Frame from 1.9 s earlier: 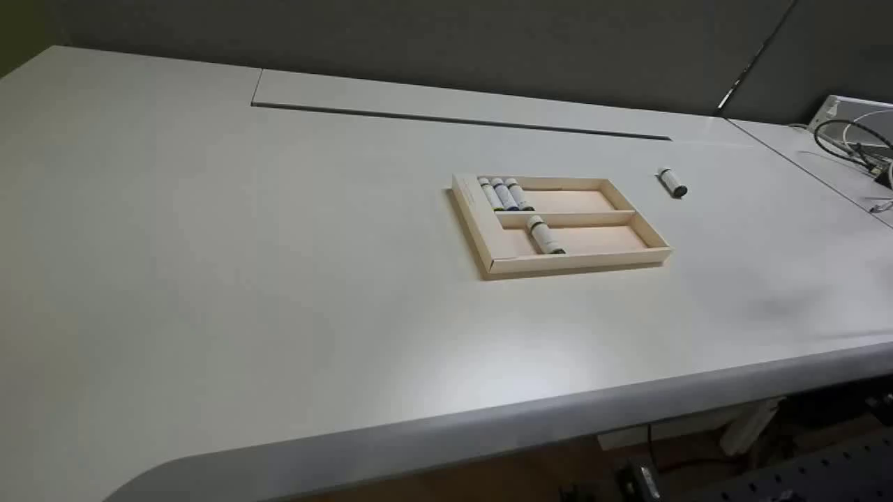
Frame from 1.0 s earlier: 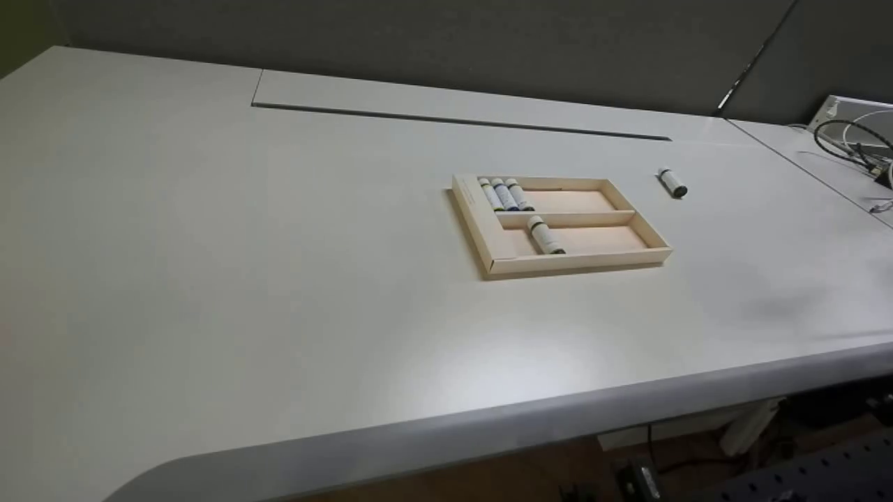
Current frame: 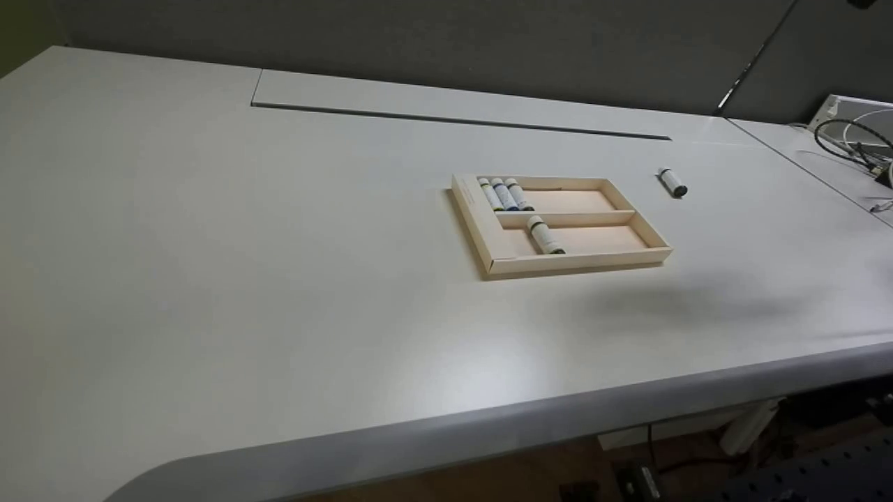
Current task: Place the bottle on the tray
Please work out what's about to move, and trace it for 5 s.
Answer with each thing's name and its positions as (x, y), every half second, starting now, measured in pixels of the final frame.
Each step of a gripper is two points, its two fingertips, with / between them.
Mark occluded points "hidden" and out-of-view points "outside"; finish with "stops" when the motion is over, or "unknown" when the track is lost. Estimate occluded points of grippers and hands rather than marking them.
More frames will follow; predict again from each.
small white bottle: (673, 183) (673, 183) (673, 183) (673, 183) (673, 183) (673, 183) (673, 183) (664, 180) (645, 151) (618, 125) (573, 159)
gripper: (856, 2)/outside outside (778, 22)/(735, 14) (713, 93)/(673, 88) (700, 136)/(663, 128) (699, 156)/(661, 150) (681, 190)/(651, 187) (668, 184)/(656, 182) (644, 155)/(634, 153) (621, 127)/(610, 125) (575, 161)/(563, 160)

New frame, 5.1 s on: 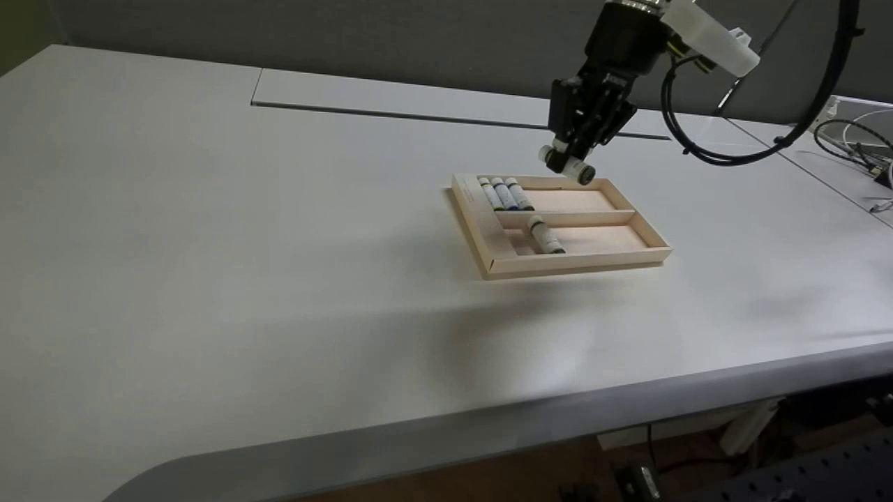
small white bottle: (567, 165) (539, 204) (530, 225) (529, 231) (528, 229) (520, 238) stops
gripper: (568, 169)/(556, 168) (537, 209)/(524, 209) (530, 229)/(517, 229) (529, 237)/(516, 236) (528, 232)/(514, 231) (533, 233)/(506, 231) (544, 215)/(498, 208) (553, 164)/(527, 155) (599, 199)/(597, 198) (601, 226)/(601, 226) (584, 234)/(583, 234)

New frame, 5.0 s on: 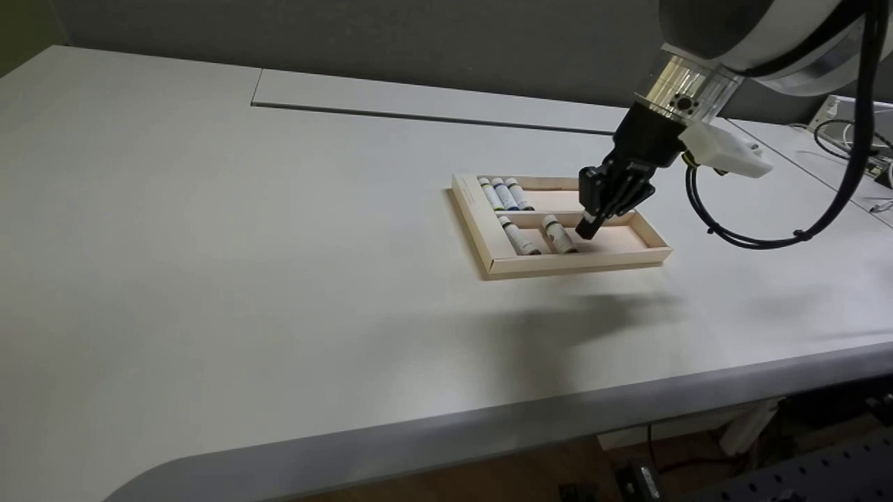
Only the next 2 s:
small white bottle: (560, 237) (550, 237) (540, 237) (530, 236) (520, 233)
gripper: (584, 234)/(583, 234) (572, 243)/(571, 243) (560, 245)/(560, 245) (548, 252)/(547, 252) (534, 242)/(533, 242)

